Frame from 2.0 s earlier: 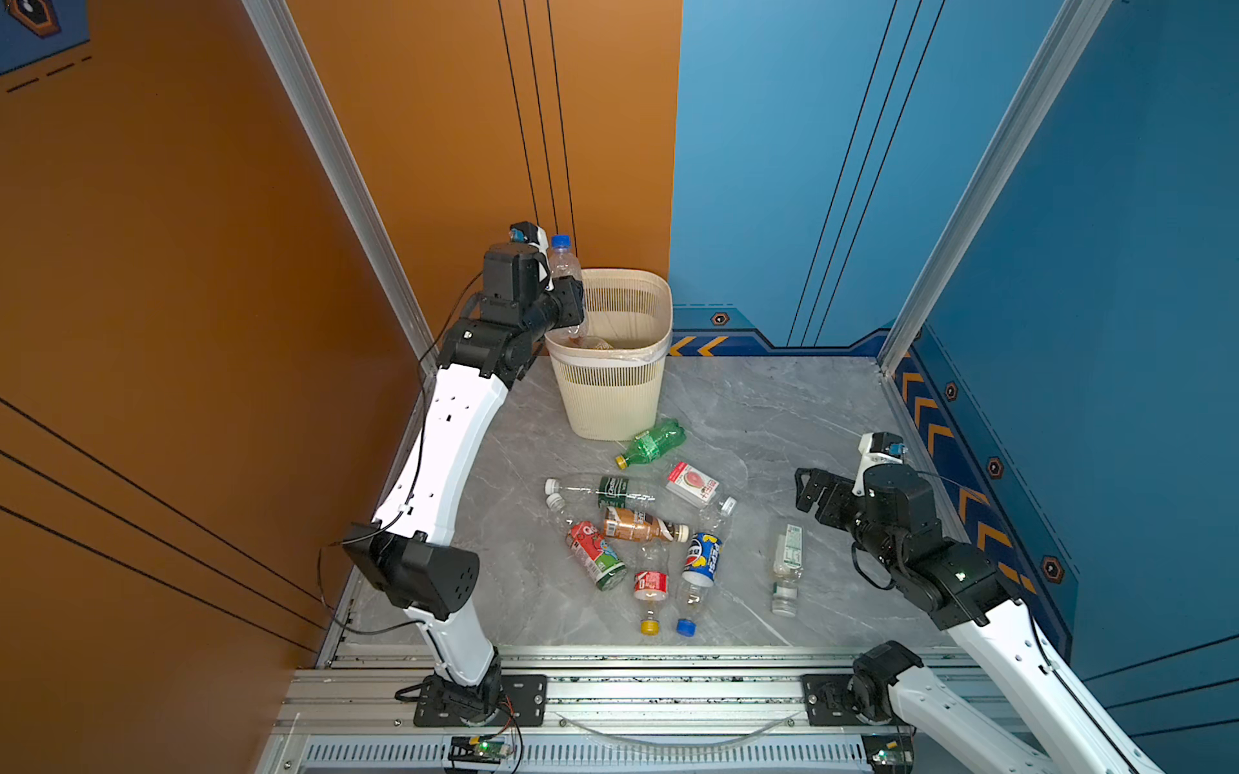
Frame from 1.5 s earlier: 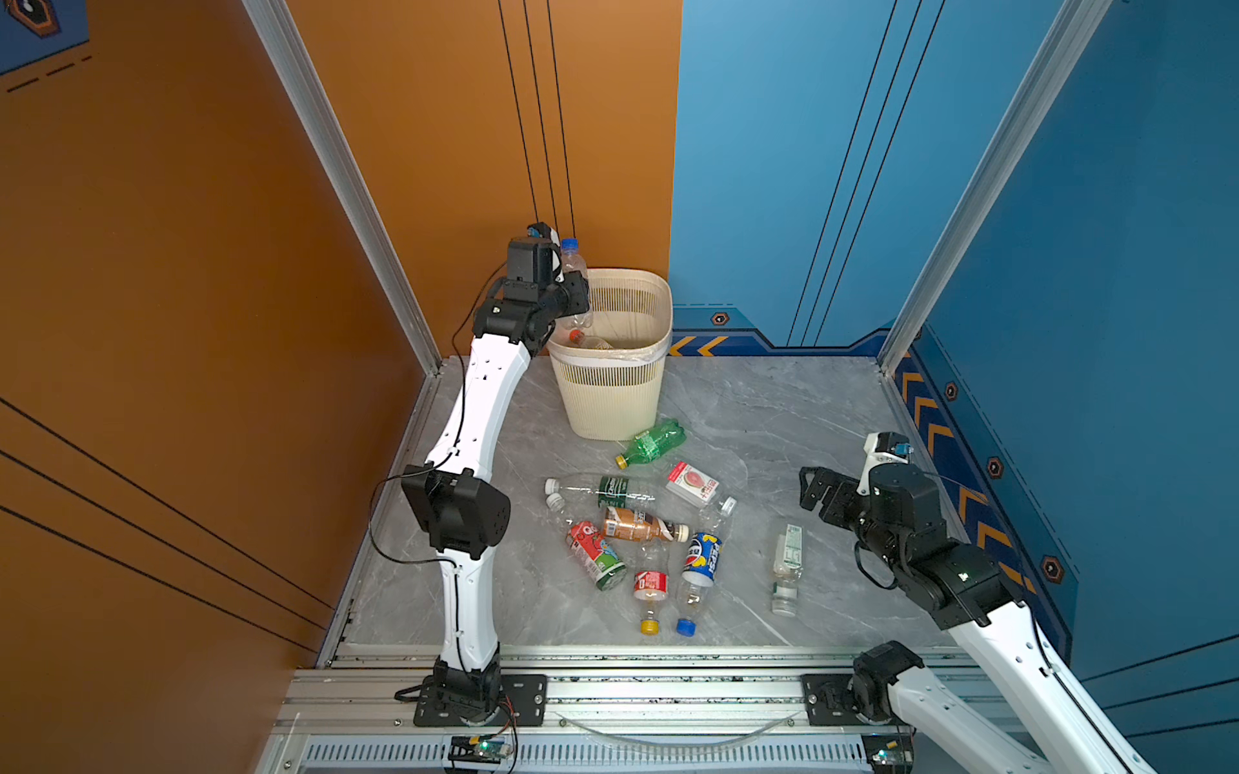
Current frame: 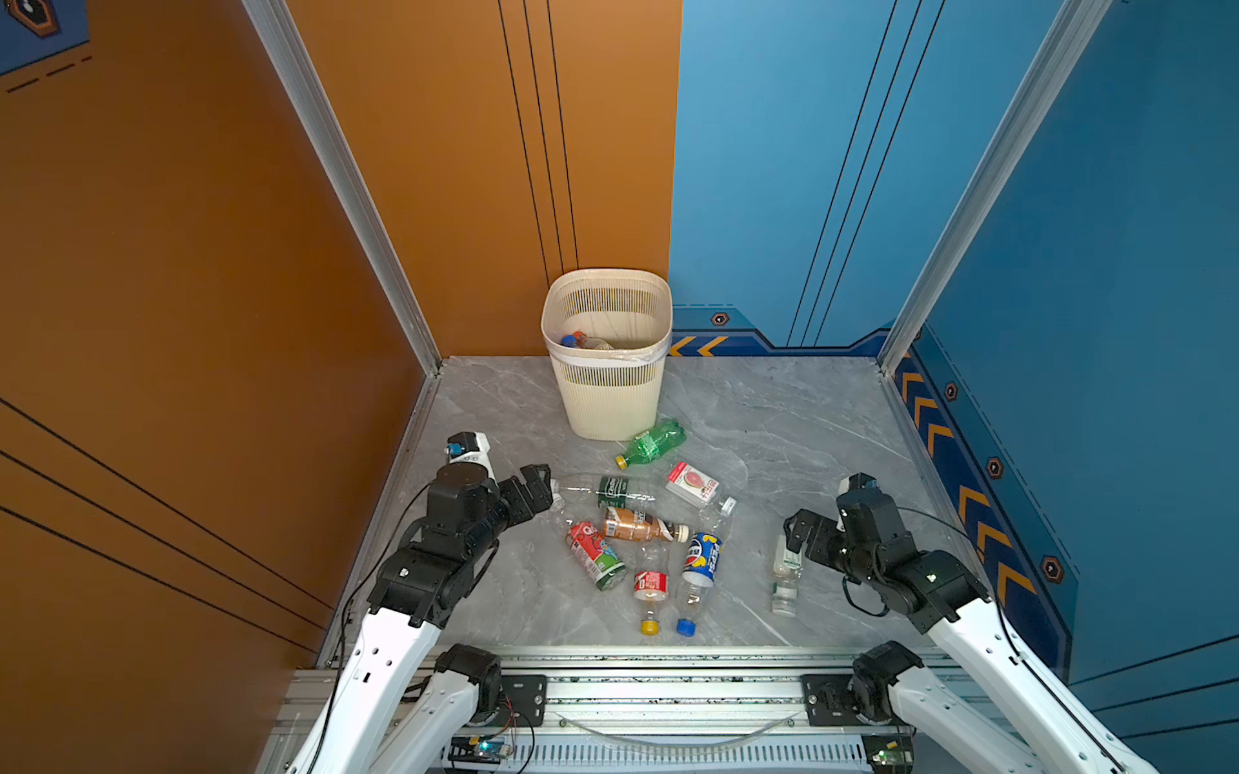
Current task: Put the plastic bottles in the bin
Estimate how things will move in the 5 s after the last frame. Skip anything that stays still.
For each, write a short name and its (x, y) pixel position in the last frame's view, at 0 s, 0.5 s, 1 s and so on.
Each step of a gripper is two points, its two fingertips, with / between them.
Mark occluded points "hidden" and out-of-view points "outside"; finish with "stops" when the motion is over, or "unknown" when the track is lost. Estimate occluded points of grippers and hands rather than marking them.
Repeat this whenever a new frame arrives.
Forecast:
clear bottle with pale label: (788, 567) (788, 567) (788, 566) (787, 553) (761, 464) (693, 344) (655, 290) (643, 290) (621, 325) (616, 340) (618, 339)
robot's left gripper: (501, 486)/(548, 469) (498, 499)/(543, 477) (492, 514)/(536, 491) (489, 526)/(532, 501) (486, 543)/(528, 516) (487, 549)/(528, 520) (488, 553)/(528, 524) (487, 554)/(527, 524) (488, 554)/(528, 524) (494, 557)/(533, 525) (525, 561)/(563, 533)
robot's right gripper: (786, 525)/(835, 544) (773, 546)/(820, 563) (773, 549)/(808, 562) (777, 545)/(804, 555) (765, 446)/(790, 455) (674, 316)/(699, 323) (644, 267)/(668, 275) (635, 280)/(658, 287) (623, 274)/(665, 287) (711, 319)/(760, 329) (746, 463)/(794, 477)

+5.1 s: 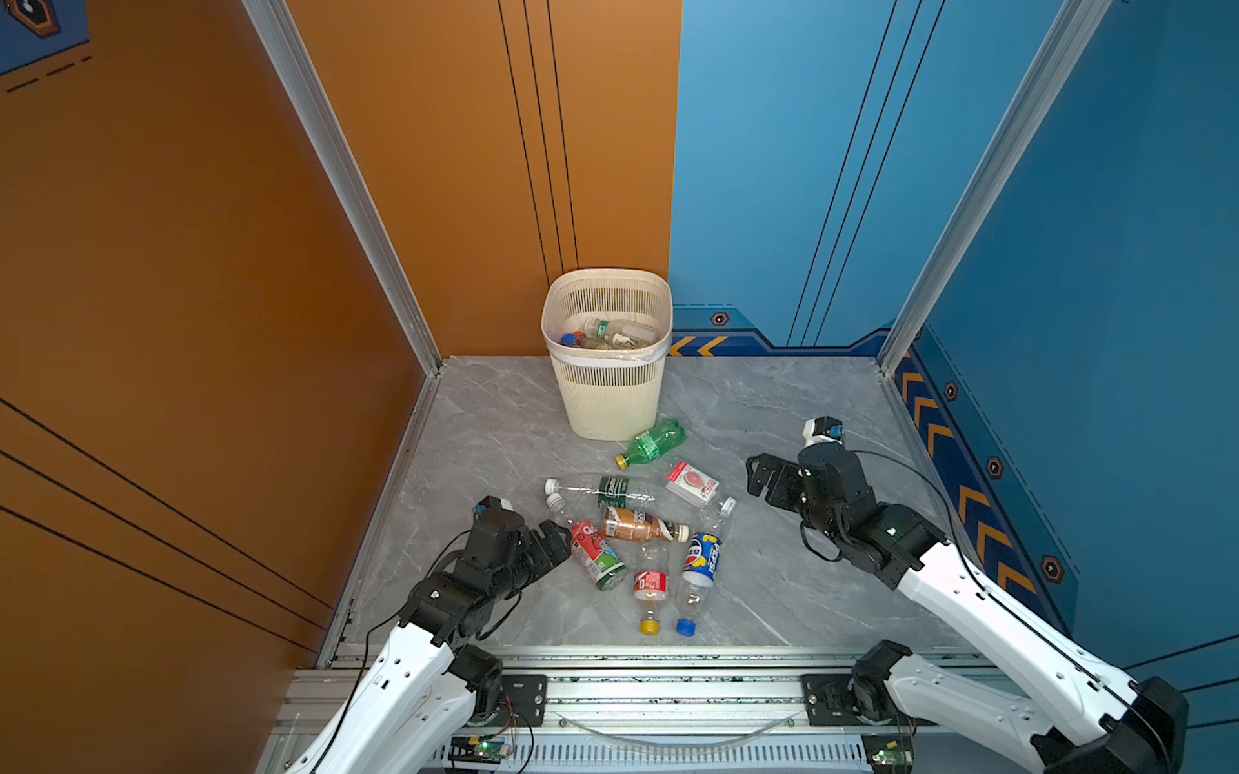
bottle with red and green label: (589, 544) (589, 544) (589, 544) (579, 550) (555, 504) (534, 451) (562, 320) (598, 279) (594, 320) (592, 337) (592, 337)
robot's left gripper: (533, 561)/(570, 535) (558, 561)/(594, 537) (566, 559)/(600, 536) (571, 560)/(594, 544) (547, 547)/(567, 531) (528, 470)/(549, 453) (557, 333)/(578, 318) (594, 291)/(614, 277) (589, 305)/(623, 278) (547, 331)/(589, 309) (511, 490)/(556, 470)
robot's right gripper: (749, 462)/(797, 477) (757, 467)/(804, 484) (762, 470)/(810, 488) (763, 473)/(810, 491) (763, 474)/(809, 493) (764, 473)/(811, 491) (768, 471)/(814, 490) (772, 469)/(818, 489) (773, 468)/(819, 489) (770, 472)/(815, 493) (754, 484)/(799, 503)

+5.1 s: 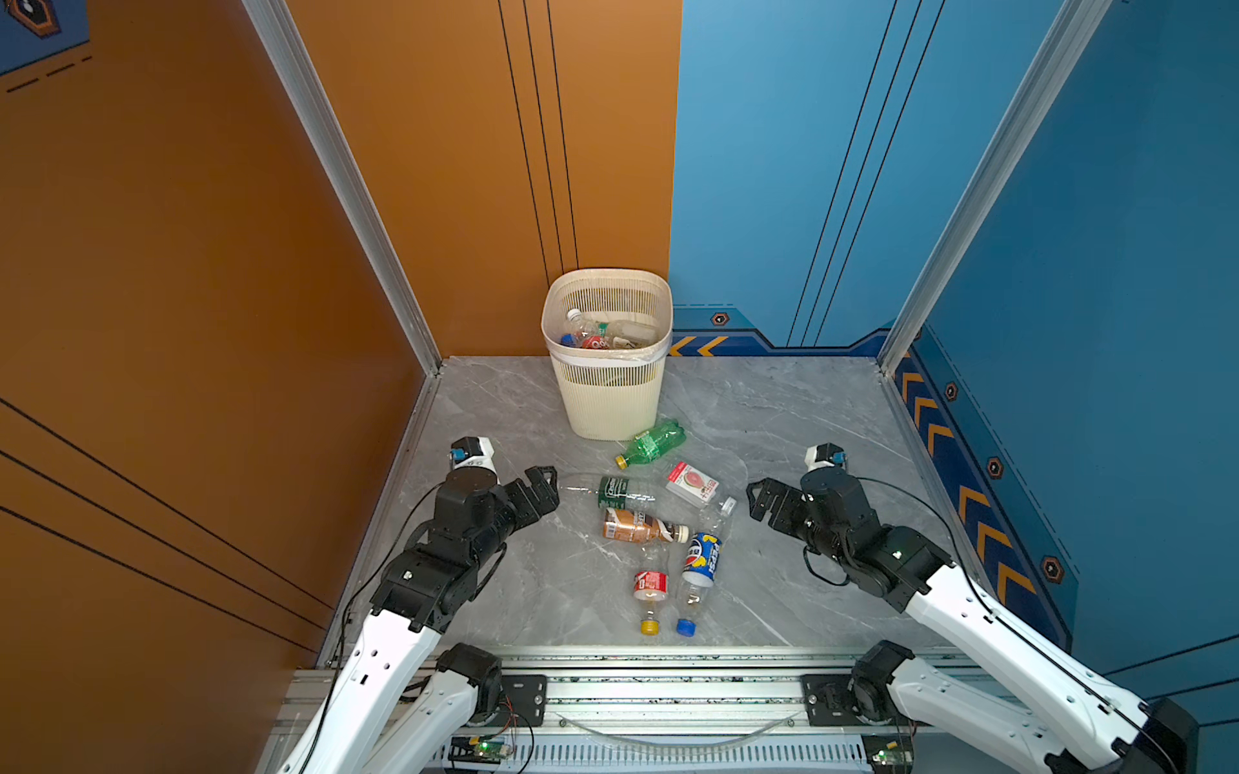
bottle with blue and yellow label: (699, 569) (699, 569) (699, 569) (700, 569) (705, 562) (714, 521) (696, 404) (648, 299) (621, 280) (611, 285) (610, 277)
robot's left gripper: (510, 492)/(554, 471) (506, 512)/(549, 489) (501, 527)/(544, 502) (497, 535)/(540, 509) (497, 541)/(538, 514) (496, 546)/(537, 517) (496, 548)/(536, 519) (496, 550)/(535, 521) stops
robot's right gripper: (749, 489)/(794, 507) (707, 539)/(755, 550) (689, 556)/(734, 565) (687, 554)/(718, 562) (695, 547)/(721, 554) (706, 513)/(733, 521) (684, 387)/(712, 396) (640, 281)/(665, 293) (610, 268)/(632, 281) (605, 274)/(625, 288) (609, 261)/(627, 276)

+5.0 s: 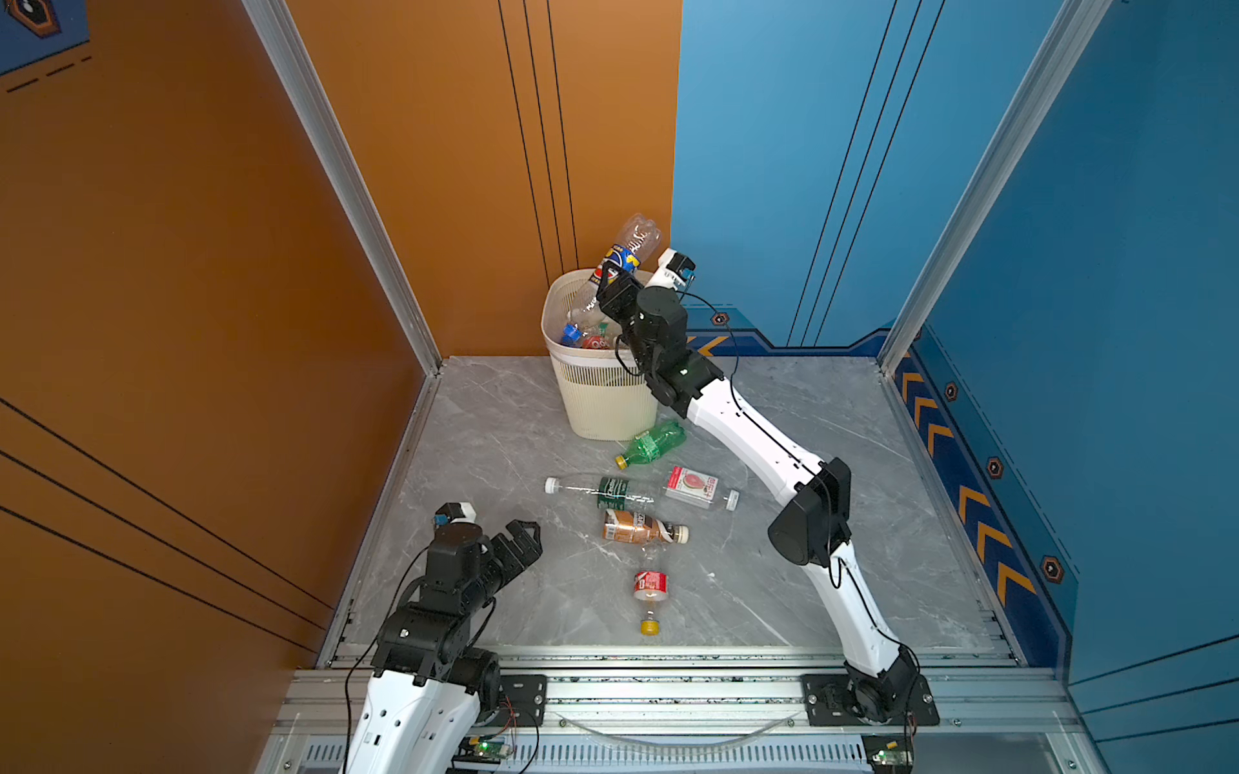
bottle with blue and yellow label: (610, 277) (607, 281) (565, 315) stops
bottle with red label and yellow cap: (650, 586) (650, 586) (650, 586) (650, 586) (650, 586) (650, 586) (650, 586) (651, 579) (655, 540) (627, 418) (628, 327)
robot's left gripper: (500, 557)/(537, 527) (501, 558)/(538, 528) (502, 558)/(539, 529) (511, 562)/(549, 534) (551, 576)/(597, 561) (608, 570)/(658, 567) (626, 580)/(677, 580) (638, 585)/(671, 586) (646, 553)/(677, 555) (611, 412)/(642, 410) (615, 325)/(644, 322)
robot's right gripper: (609, 261)/(627, 276) (608, 269)/(625, 284) (593, 268)/(631, 294) (698, 307)/(742, 328) (761, 442)/(808, 464) (778, 454)/(824, 478) (787, 462)/(832, 488) (795, 465)/(839, 493) stops

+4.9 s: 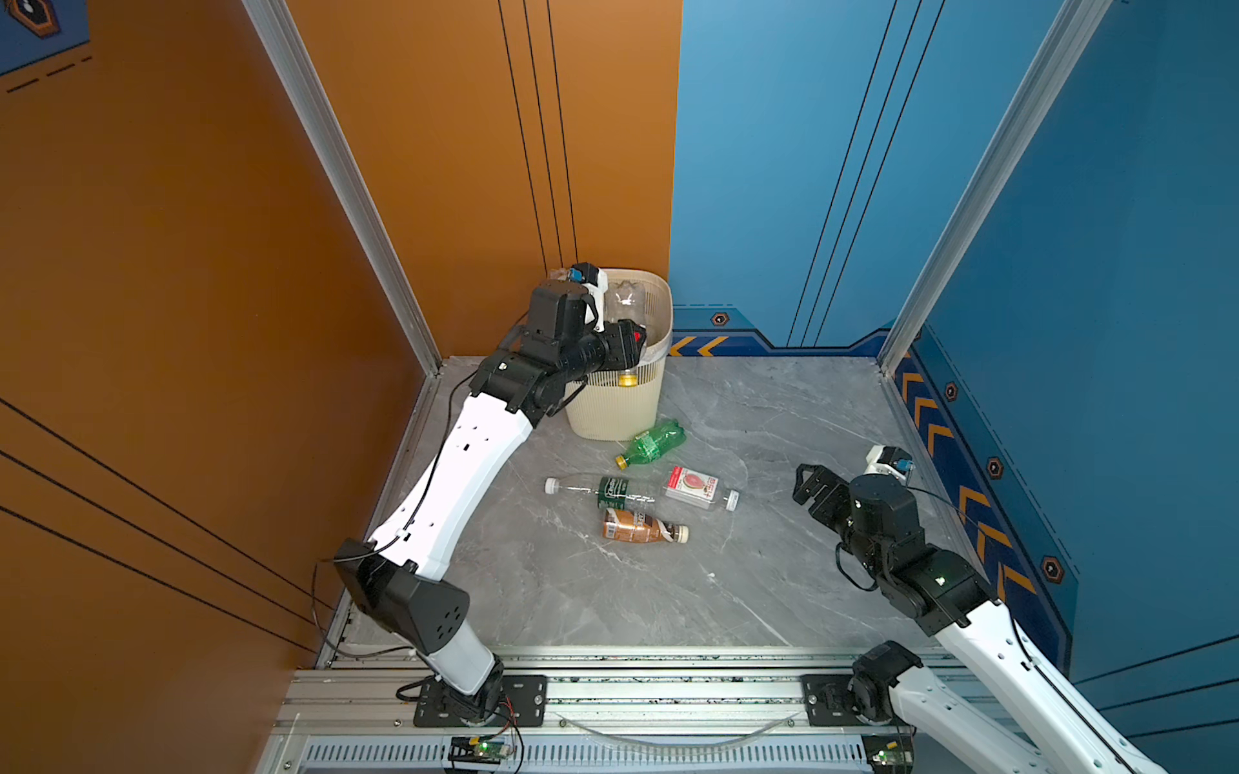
bottle with red label and yellow cap: (627, 333) (633, 306) (628, 282) (629, 298) (631, 332) stops
brown bottle: (645, 526) (645, 526) (645, 526) (645, 526) (645, 526) (645, 526) (645, 526) (645, 526) (639, 530) (633, 529) (624, 456)
robot's left gripper: (613, 335)/(644, 333) (621, 308)/(648, 304) (618, 286)/(643, 278) (613, 291)/(646, 279) (599, 275)/(642, 262) (526, 446)/(576, 440) (482, 527)/(529, 505) (477, 534)/(525, 510) (474, 536)/(521, 511) (470, 540)/(517, 514) (464, 546)/(511, 519)
robot's right gripper: (800, 468)/(843, 497) (806, 469)/(848, 498) (813, 468)/(854, 499) (814, 467)/(856, 499) (807, 466)/(851, 495) (734, 462)/(781, 463) (649, 529)/(676, 501) (629, 542)/(652, 511) (621, 546)/(641, 517) (618, 548)/(634, 525) (601, 472)/(622, 451)

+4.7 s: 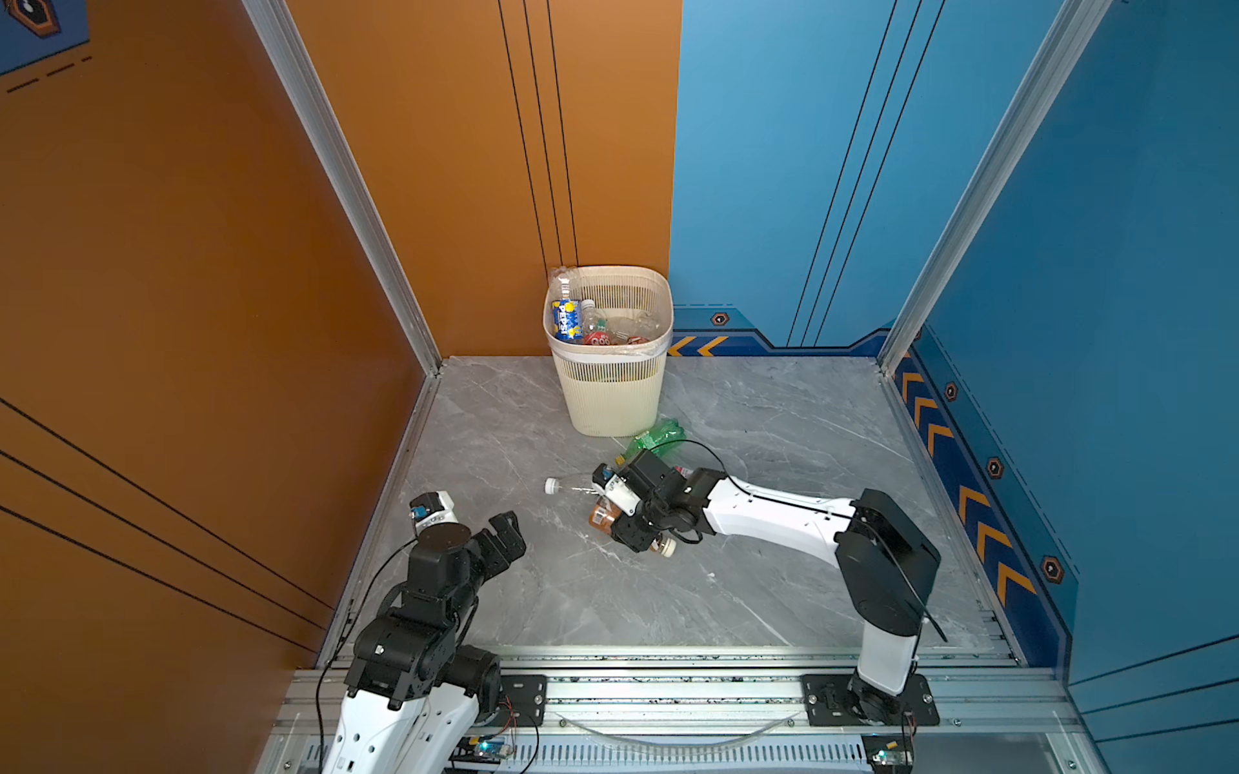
brown bottle: (631, 528) (619, 408) (640, 292) (636, 286) (614, 315) (598, 339) hidden hidden hidden hidden hidden
robot's left gripper: (467, 543)/(514, 516) (463, 548)/(510, 520) (463, 549)/(509, 521) (467, 553)/(511, 523) (478, 554)/(520, 522) (514, 540)/(550, 508) (556, 532)/(589, 496) (575, 517)/(603, 482) (589, 514)/(615, 480) (599, 511)/(619, 483) (598, 497)/(612, 478)
robot's right gripper: (614, 535)/(631, 514) (602, 410)/(627, 392) (625, 287)/(656, 281) (625, 275)/(654, 271) (615, 284)/(666, 278) (739, 314)/(797, 316) (774, 412)/(829, 420) (786, 417)/(840, 428) (792, 421)/(845, 433) stops

